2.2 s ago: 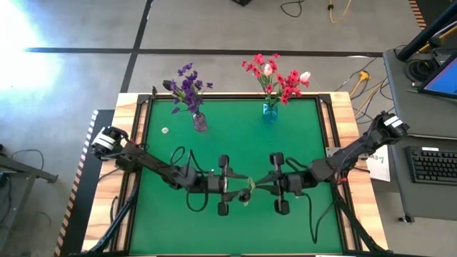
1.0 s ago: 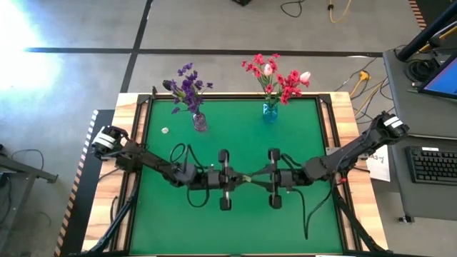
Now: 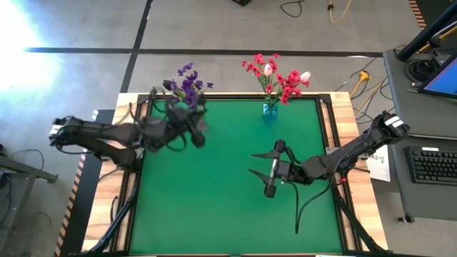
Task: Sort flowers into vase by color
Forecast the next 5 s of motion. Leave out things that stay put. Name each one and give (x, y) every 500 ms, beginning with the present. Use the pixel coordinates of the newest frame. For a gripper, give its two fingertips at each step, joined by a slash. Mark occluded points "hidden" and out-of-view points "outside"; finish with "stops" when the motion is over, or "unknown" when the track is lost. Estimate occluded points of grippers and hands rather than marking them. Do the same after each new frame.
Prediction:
dark purple tulip: (199, 104) (199, 97) (200, 93) (199, 89) (199, 90) (199, 91) (199, 92) (198, 94) (197, 96) (199, 98) (199, 99)
robot's left gripper: (206, 109)/(206, 109) (202, 94)/(202, 94) (202, 90)/(202, 90) (200, 86)/(200, 86) (201, 86)/(201, 86) (201, 87)/(201, 87) (201, 90)/(201, 90) (199, 92)/(199, 92) (198, 94)/(198, 94) (201, 97)/(201, 97) (202, 98)/(202, 98)
robot's right gripper: (248, 168)/(251, 155) (247, 164)/(250, 152) (246, 161)/(250, 150) (246, 161)/(249, 149) (246, 161)/(249, 149) (246, 161)/(249, 150) (246, 162)/(249, 150) (246, 162)/(249, 150) (246, 162)/(249, 150) (242, 155)/(245, 143) (223, 135)/(227, 125)

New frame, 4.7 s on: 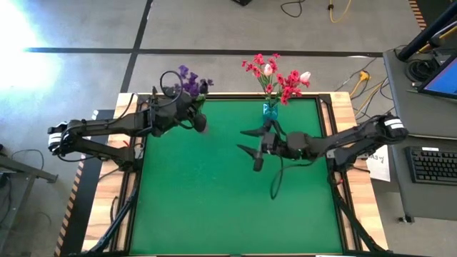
robot's left gripper: (203, 99)/(203, 99) (201, 97)/(201, 97) (198, 102)/(198, 102) (197, 101)/(197, 101) (198, 100)/(198, 100) (199, 101)/(199, 101) (197, 101)/(201, 104) (193, 99)/(199, 104) (194, 101)/(200, 105) stops
robot's right gripper: (238, 145)/(240, 134) (214, 130)/(218, 120) (211, 130)/(216, 120) (210, 128)/(214, 118) (208, 121)/(211, 111) (197, 116)/(201, 107) (198, 113)/(198, 112) (198, 112)/(198, 112) (201, 109)/(201, 109) stops

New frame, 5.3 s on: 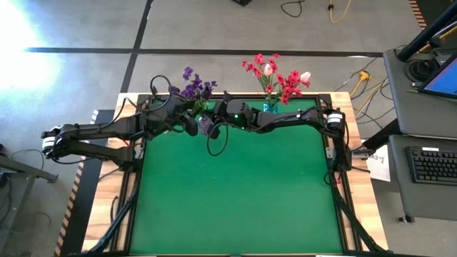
robot's left gripper: (195, 102)/(201, 107) (196, 102)/(203, 110) (196, 111)/(202, 121) (193, 129)/(198, 142) (191, 154)/(196, 166) (192, 151)/(198, 160) (199, 152)/(207, 163) (193, 142)/(206, 154) (186, 139)/(201, 149) (189, 131)/(203, 139) (201, 129)/(214, 138)

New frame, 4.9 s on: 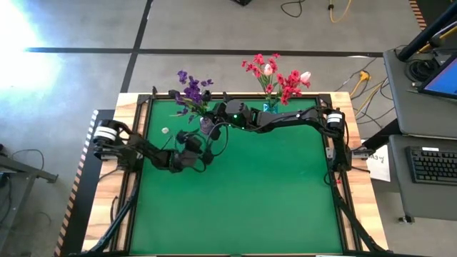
robot's left gripper: (199, 130)/(212, 140) (196, 124)/(209, 133) (200, 121)/(212, 130) (204, 120)/(216, 128) stops

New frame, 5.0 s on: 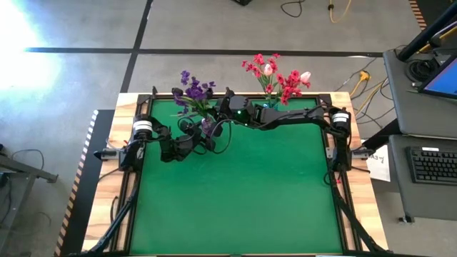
dark purple tulip: (206, 107) (206, 108) (206, 109) (206, 110) (206, 111) (206, 115) (208, 116) (208, 116) (205, 117) (203, 117) (201, 117)
robot's right gripper: (206, 109)/(206, 109) (206, 112)/(206, 112) (207, 112)/(207, 112) (206, 114)/(206, 114) (206, 115)/(206, 115) (206, 119)/(206, 119) (208, 119)/(208, 119) (208, 119)/(209, 117) (209, 121)/(211, 114) (209, 122)/(212, 115) (211, 124)/(214, 116)

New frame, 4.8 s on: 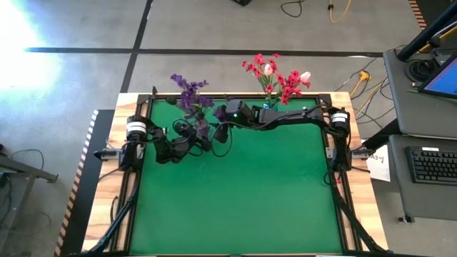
robot's left gripper: (198, 120)/(209, 127) (195, 121)/(206, 128) (189, 121)/(200, 128) (188, 128)/(197, 138) (194, 139)/(201, 151) (186, 165)/(190, 175) (174, 193)/(174, 193) (179, 169)/(179, 169) (175, 157)/(175, 157) (172, 151)/(172, 151) (170, 142)/(170, 142)
robot's right gripper: (210, 123)/(213, 115) (213, 124)/(215, 116) (213, 124)/(216, 116) (219, 124)/(221, 115) (240, 131)/(241, 122) (276, 143)/(277, 133) (286, 152)/(286, 142) (296, 148)/(296, 138) (298, 150)/(297, 140) (294, 152)/(294, 142) (292, 153)/(292, 143)

